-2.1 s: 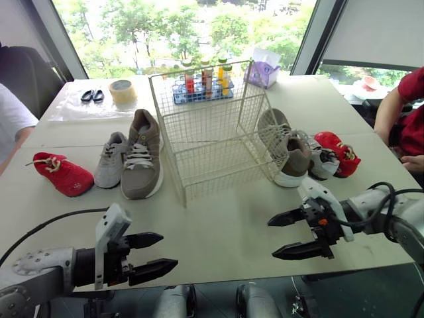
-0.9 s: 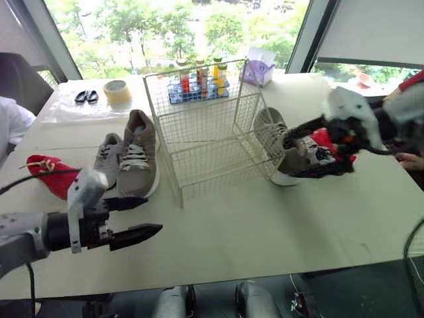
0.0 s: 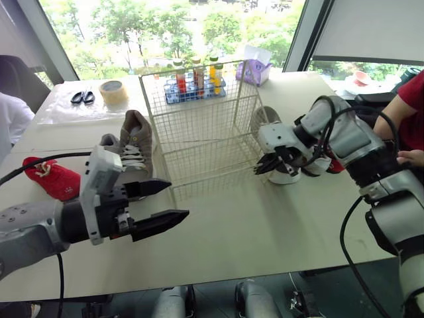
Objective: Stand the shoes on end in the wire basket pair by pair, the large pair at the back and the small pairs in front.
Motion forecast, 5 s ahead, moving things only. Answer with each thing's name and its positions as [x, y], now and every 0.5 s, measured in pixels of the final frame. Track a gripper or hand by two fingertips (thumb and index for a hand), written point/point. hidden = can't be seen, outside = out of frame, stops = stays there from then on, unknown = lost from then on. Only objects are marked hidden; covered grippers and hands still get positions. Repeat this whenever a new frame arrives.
white wire basket: [205, 127] [202, 121] [205, 118] [207, 119] [208, 119] [207, 120] [205, 120] [205, 118] [206, 116] [209, 114] [211, 114]
large brown sneaker: [276, 145] [276, 145] [276, 145] [276, 146] [277, 146] [275, 146] [272, 145] [272, 69] [262, 13] [223, 27] [203, 6]
left gripper: [172, 184]/[189, 212] [172, 182]/[188, 209] [176, 184]/[191, 211] [194, 180]/[212, 204] [213, 177]/[233, 197] [208, 178]/[228, 197] [203, 180]/[223, 198] outside outside [162, 1]/[156, 0] [153, 0]/[148, 0]
right gripper: [254, 168]/[255, 174] [237, 159]/[238, 164] [237, 154]/[237, 170] [275, 149]/[261, 159] [313, 143]/[286, 148] [302, 144]/[284, 147] [291, 146]/[283, 146] [297, 65]/[290, 65] [295, 2]/[288, 5] [279, 8]/[271, 18] [315, 0]/[306, 5]
hand on the right: [398, 153]/[397, 160] [396, 149]/[396, 160] [397, 155]/[397, 161] [395, 155]/[397, 162] [393, 156]/[396, 164] [392, 157]/[394, 163] [390, 158]/[392, 163] [394, 155]/[395, 161] [397, 154]/[399, 160] stops

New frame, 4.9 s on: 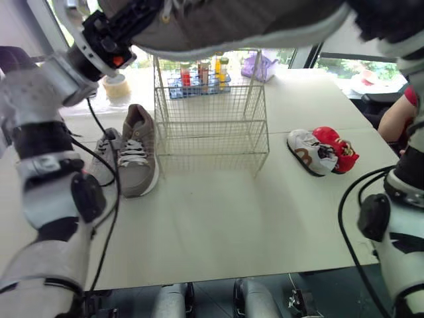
large brown sneaker: [225, 8] [116, 0] [176, 13] [190, 10] [204, 6] [217, 6] [226, 20] [235, 33] [223, 50] [210, 66] [206, 70]
left gripper: [166, 0]/[159, 0] [101, 0]/[106, 0] [148, 13]/[152, 20] [157, 41]/[160, 47] [166, 70]/[168, 75] [169, 95]/[172, 100] [147, 109]/[160, 116] [125, 124]/[147, 131] [128, 118]/[151, 127] [132, 113]/[156, 123] [149, 106]/[172, 118]
right gripper: [321, 0]/[311, 0] [292, 1]/[286, 24] [266, 0]/[257, 0] [272, 0]/[262, 0] [277, 0]/[267, 0] [279, 0]/[269, 3] [267, 2]/[255, 17] [255, 3]/[241, 32] [246, 20]/[230, 50] [238, 38]/[218, 69] [222, 38]/[195, 61]

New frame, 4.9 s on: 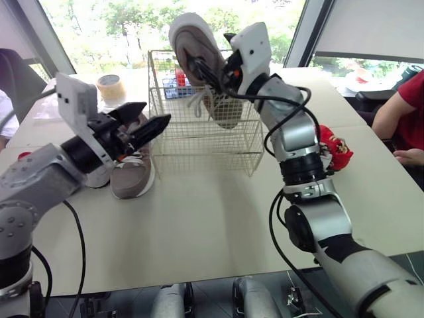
white wire basket: [206, 113] [203, 113] [202, 113] [202, 113] [202, 113] [203, 113] [204, 113] [209, 113] [212, 113] [212, 112] [218, 111]
large brown sneaker: [207, 70] [204, 70] [203, 70] [207, 60] [212, 50] [225, 62] [234, 69] [239, 69] [242, 69] [242, 68] [248, 68]
large brown sneaker: [133, 153] [131, 154] [131, 154] [131, 154] [131, 154] [132, 153] [133, 153] [136, 152] [138, 151] [137, 148] [139, 135]
small white sneaker: [307, 151] [305, 150] [305, 150] [305, 150] [305, 150] [306, 150] [307, 151] [310, 152] [313, 153] [313, 153] [318, 154]
small white sneaker: [101, 159] [99, 159] [99, 159] [99, 159] [99, 159] [99, 159] [100, 158] [103, 158] [106, 156] [107, 155] [111, 151]
left gripper: [147, 103]/[171, 115] [155, 119]/[177, 130] [160, 123]/[182, 134] [167, 129]/[187, 142] [175, 134]/[193, 149] [175, 133]/[194, 148] [162, 126]/[183, 139] [129, 110]/[146, 118] [121, 108]/[127, 111] [141, 123]/[148, 126] [134, 113]/[139, 118]
right gripper: [223, 34]/[195, 60] [216, 53]/[197, 66] [206, 58]/[195, 61] [216, 47]/[204, 48] [227, 36]/[213, 34] [243, 41]/[229, 43] [264, 37]/[237, 48] [266, 50]/[238, 79] [245, 95]/[246, 138] [249, 121]/[252, 166] [256, 120]/[255, 162]

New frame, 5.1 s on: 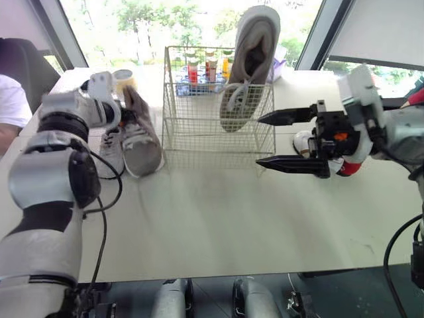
white wire basket: [219, 111] [221, 109] [223, 109] [224, 110] [225, 111] [224, 112] [219, 115] [218, 116] [218, 117] [216, 116] [211, 116]
large brown sneaker: [250, 68] [253, 66] [254, 66] [256, 67] [257, 69] [255, 71] [248, 73] [246, 74] [246, 75] [244, 75] [239, 74]
large brown sneaker: [140, 133] [126, 0] [187, 5] [199, 35] [200, 53] [197, 67] [192, 70] [189, 72] [189, 72] [186, 72] [180, 72]
small white sneaker: [319, 154] [321, 155] [321, 156] [322, 156] [324, 156] [322, 156] [317, 155] [316, 155] [316, 155] [313, 152] [309, 148]
left gripper: [132, 111]/[137, 117] outside [175, 0]/[185, 0] [185, 11]/[198, 7] [179, 34]/[201, 36] [174, 68]/[205, 75] [189, 133]/[215, 140] [191, 161]/[215, 169] [190, 169]/[214, 178] [188, 162]/[210, 171] [163, 101]/[175, 116]
right gripper: [257, 120]/[256, 162] [276, 97]/[269, 133] [289, 99]/[277, 135] [295, 100]/[280, 137] [279, 102]/[267, 137] [291, 110]/[276, 136] [342, 121]/[312, 131] [348, 152]/[317, 157] [341, 169]/[313, 173] [328, 155]/[301, 159] [318, 141]/[292, 146]
hand on the right: outside [409, 163]/[412, 169] [411, 165]/[415, 170] outside outside outside [405, 163]/[408, 168] [404, 162]/[407, 168] [404, 162]/[408, 167] [403, 161]/[406, 166] [399, 157]/[402, 163]

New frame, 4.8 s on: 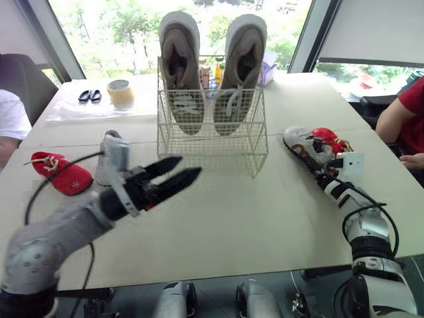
small white sneaker: [309, 148] hidden hidden [198, 37] [168, 16] [169, 13] [192, 22] [207, 29] [229, 38] [264, 57] [241, 95]
left gripper: [183, 158]/[202, 168] [132, 16]/[135, 38] [148, 27]/[146, 41] [156, 32]/[152, 39] [137, 12]/[138, 21] [142, 13]/[145, 22] [163, 28]/[166, 35] [178, 39]/[180, 46] [180, 63]/[187, 69] [178, 109]/[196, 111] [167, 128]/[186, 130]
right gripper: [318, 141]/[292, 146] outside outside [236, 28]/[225, 64] [289, 8]/[275, 25] [296, 0]/[283, 7] [272, 0]/[263, 3] [257, 0]/[248, 0] [264, 3]/[256, 6] [277, 18]/[271, 29] [251, 59]/[241, 83]

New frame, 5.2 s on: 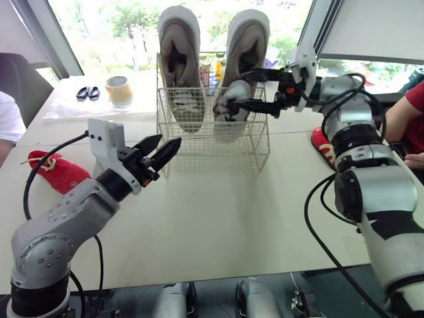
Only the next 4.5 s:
white wire basket: [213, 115] [213, 115] [215, 114] [217, 113] [219, 112] [219, 112] [221, 113] stops
large brown sneaker: [242, 72] [242, 72] [245, 71] [248, 70] [250, 68] [250, 68] [252, 72] stops
large brown sneaker: [182, 69] [182, 69] [185, 68] [188, 66] [189, 64] [189, 64] [194, 68] [199, 68] [197, 68] [193, 68]
small white sneaker: [233, 111] [233, 114] [235, 116] [237, 115] [238, 115] [238, 115] [240, 116] stops
small white sneaker: [109, 157] [110, 157] [112, 155] [112, 153] [110, 152] [86, 38] [159, 50] [189, 65] [199, 92] [200, 112]
left gripper: [162, 135]/[182, 138] [131, 118]/[156, 118] [100, 109]/[115, 113] [95, 119]/[101, 125] [106, 136]/[111, 143] [72, 17]/[78, 26] [142, 9]/[152, 13] [174, 44]/[186, 44] [186, 82]/[198, 80] [176, 104]/[197, 105]
right gripper: [241, 75]/[229, 104] [261, 38]/[251, 77] [241, 105]/[246, 151] [220, 158]/[232, 205] [218, 157]/[223, 202] [233, 146]/[236, 187] [248, 143]/[251, 178] [251, 153]/[253, 190] [251, 157]/[252, 195] [250, 158]/[251, 194]

